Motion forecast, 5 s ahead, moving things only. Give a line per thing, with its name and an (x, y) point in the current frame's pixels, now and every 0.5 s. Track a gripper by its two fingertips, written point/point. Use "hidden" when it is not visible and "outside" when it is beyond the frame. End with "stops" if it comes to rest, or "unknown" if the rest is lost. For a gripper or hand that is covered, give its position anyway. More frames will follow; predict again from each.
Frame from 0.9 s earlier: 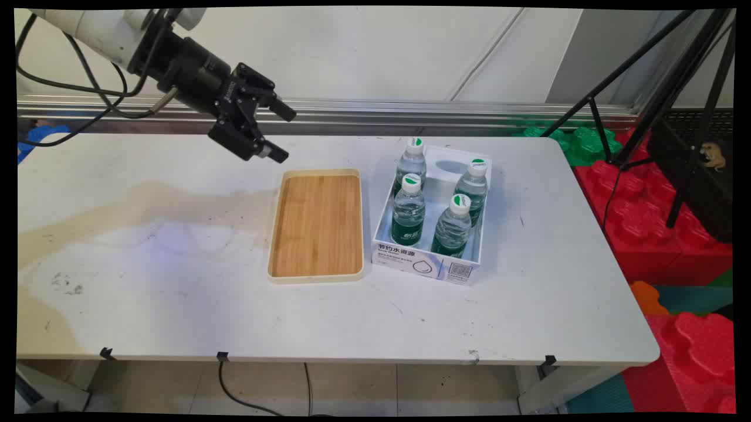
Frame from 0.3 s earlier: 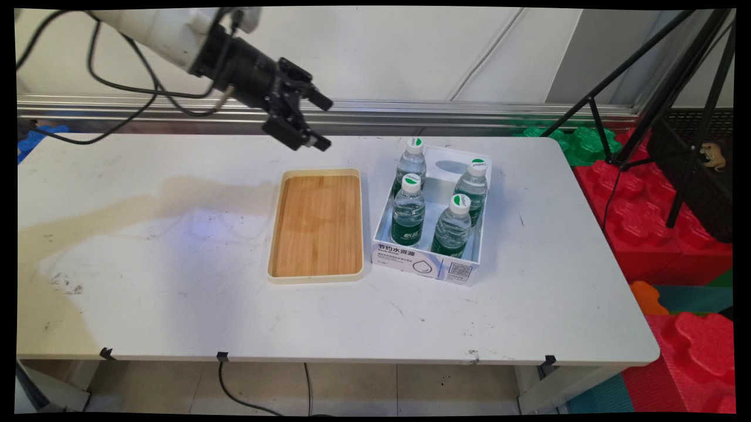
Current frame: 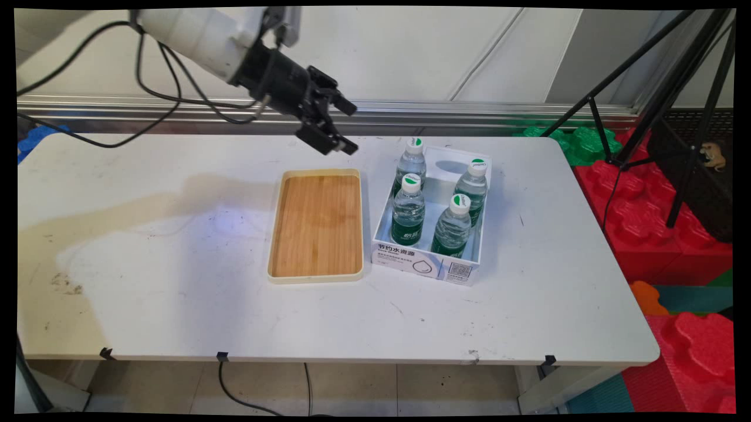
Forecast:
water bottle with green label: (411, 175) (411, 175) (411, 175) (411, 175) (413, 172) (411, 164) (404, 152) (392, 138) (358, 126) (331, 124) (325, 135)
black robot gripper: (354, 150)/(354, 111) (384, 164)/(380, 128) (399, 175)/(397, 142) (408, 184)/(407, 151) (418, 184)/(416, 157) (421, 175)/(417, 152) (415, 162)/(412, 140) (404, 147)/(401, 125) (370, 135)/(369, 114) (342, 134)/(342, 114) (336, 144)/(336, 124)

